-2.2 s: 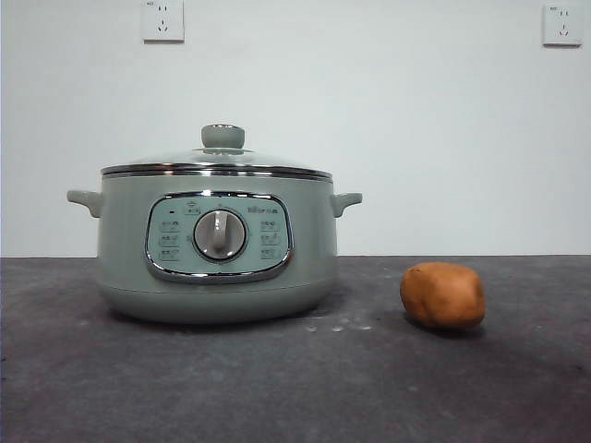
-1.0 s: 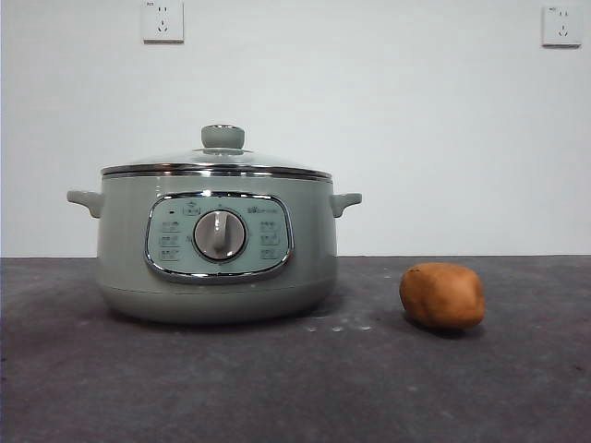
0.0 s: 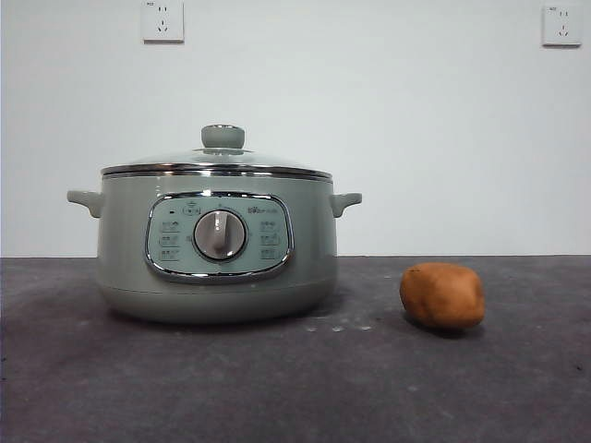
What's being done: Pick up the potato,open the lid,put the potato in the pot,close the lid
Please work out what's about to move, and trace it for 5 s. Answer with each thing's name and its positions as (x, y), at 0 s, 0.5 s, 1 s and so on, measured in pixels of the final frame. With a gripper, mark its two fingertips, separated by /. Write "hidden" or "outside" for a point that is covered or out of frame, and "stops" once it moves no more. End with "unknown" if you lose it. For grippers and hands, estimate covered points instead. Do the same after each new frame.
orange-brown potato: (442, 295) (442, 295) (442, 295) (443, 295) (453, 251) (502, 96) (557, 32) (574, 20) (574, 20) (572, 18) (532, 21)
glass lid with green knob: (218, 159) (218, 159) (218, 159) (218, 159) (218, 159) (218, 159) (218, 159) (218, 159) (217, 159) (213, 139) (158, 72)
left gripper: outside outside outside outside outside outside (154, 92)/(212, 60) (196, 150)/(255, 143) (206, 146)/(247, 143) (200, 121)/(242, 118) (193, 89)/(235, 85)
right gripper: outside (473, 63)/(552, 113) (405, 269)/(485, 281) (411, 287)/(476, 290) (425, 242)/(479, 239) (476, 79)/(536, 83) (532, 12)/(589, 18) outside outside outside outside

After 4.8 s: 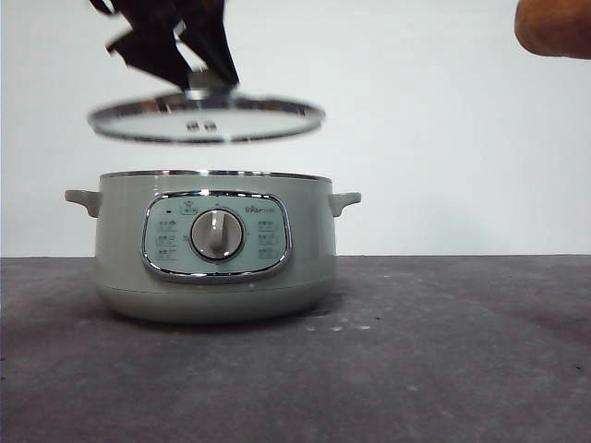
orange-brown potato: (569, 16) (487, 27) (319, 57) (227, 164) hidden hidden hidden hidden hidden hidden hidden
glass lid with green knob: (207, 113) (98, 22) (21, 21) (1, 12) (0, 6) (0, 5) (12, 3) (70, 11) (137, 51) (194, 108) (211, 149)
left gripper: (193, 89)/(235, 85) outside outside outside outside outside outside outside (144, 39)/(196, 31) (180, 83)/(226, 77) (199, 132)/(242, 127)
right gripper: outside (443, 5)/(508, 29) (298, 33)/(346, 61) (205, 153)/(245, 161) (206, 222)/(245, 224) (207, 190)/(266, 200) (237, 21)/(298, 50) outside outside outside outside

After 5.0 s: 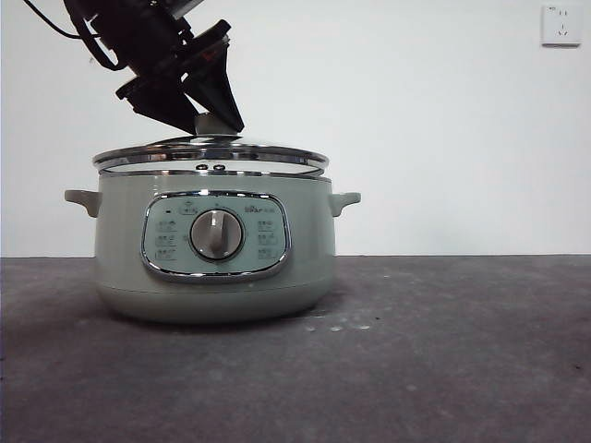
glass lid with green knob: (211, 150) (213, 153) (214, 154) (214, 155) (215, 156) (220, 160) stops
left gripper: (199, 134)/(242, 129) (202, 138)/(244, 135) (203, 140)/(246, 137) (203, 140)/(245, 138) (204, 142)/(246, 139) (209, 146)/(249, 143) (209, 146)/(249, 143) (206, 144)/(250, 134) (203, 80)/(243, 62) (187, 15)/(231, 0) outside

